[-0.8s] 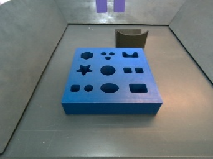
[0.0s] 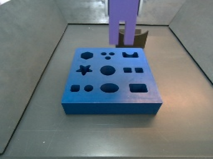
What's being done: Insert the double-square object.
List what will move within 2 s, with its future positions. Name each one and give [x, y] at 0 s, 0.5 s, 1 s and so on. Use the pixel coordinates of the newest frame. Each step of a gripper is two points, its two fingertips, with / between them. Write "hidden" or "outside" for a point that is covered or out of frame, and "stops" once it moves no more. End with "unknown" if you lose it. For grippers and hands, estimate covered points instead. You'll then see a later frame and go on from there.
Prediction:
purple double-square peg: [123, 19] [130, 35] [137, 50] [136, 57] [135, 64]
robot gripper: [107, 16]/[139, 16] [116, 34]/[145, 33] [124, 51]/[151, 50] [124, 58]/[149, 57] [123, 64]/[147, 63]

